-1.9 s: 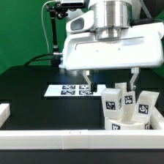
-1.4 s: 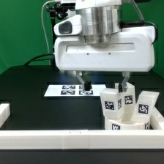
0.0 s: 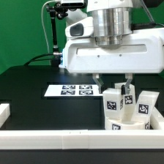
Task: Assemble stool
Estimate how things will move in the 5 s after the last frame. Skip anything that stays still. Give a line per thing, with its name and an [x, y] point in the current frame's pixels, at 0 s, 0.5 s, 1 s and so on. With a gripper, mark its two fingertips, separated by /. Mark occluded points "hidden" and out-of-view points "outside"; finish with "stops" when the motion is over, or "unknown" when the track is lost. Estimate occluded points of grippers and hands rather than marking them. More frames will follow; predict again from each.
white stool leg: [114, 105] [118, 104] [123, 104] [122, 104] [120, 105] [120, 105] [118, 105] stops
white stool leg: [145, 107] [148, 106] [151, 106] stops
round white stool seat: [127, 124] [129, 123] stops
gripper: [107, 93]/[122, 94] [110, 93]/[123, 95] [120, 91]/[127, 95] [126, 89]/[127, 93] [125, 91]/[120, 95] [125, 92]/[118, 96] [127, 88]/[117, 95] [126, 82]/[120, 88] [116, 84]/[131, 89] [111, 85]/[134, 88] [105, 88]/[137, 88]

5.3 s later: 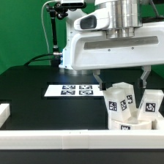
white stool leg: [117, 105] [117, 105] [117, 105] [115, 105] [115, 105] [116, 105] [119, 105] [125, 106] [129, 106] [132, 107] [135, 107]
white stool leg: [125, 100] [125, 100] [125, 100] [124, 100] [123, 100] [124, 100] [124, 100] [123, 100] [117, 99] [115, 99] [114, 100]
white stool leg: [150, 106] [150, 106] [150, 106] [147, 106] [146, 107] [147, 107] [148, 106] [151, 105] [150, 102] [148, 101] [145, 99]
gripper: [106, 90]/[138, 87] [104, 91]/[134, 87] [104, 96]/[128, 91] [107, 98]/[127, 93] [110, 97]/[123, 95] [109, 96]/[124, 95] [111, 96]/[127, 97] [118, 95]/[131, 97] [122, 95]/[131, 98] [126, 95]/[129, 99] [135, 95]/[132, 99]

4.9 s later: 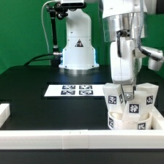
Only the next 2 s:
white stool leg: [134, 107] [139, 106] [144, 106] [148, 105] [148, 105]
white stool leg: [114, 99] [114, 101] [115, 103] [115, 105] [115, 105]
white stool leg: [146, 99] [139, 99] [133, 98] [128, 98] [128, 98]
gripper: [132, 95]/[130, 99] [147, 94]/[141, 98] [150, 94]/[142, 98] [157, 81]/[145, 86] [157, 82]/[145, 86]

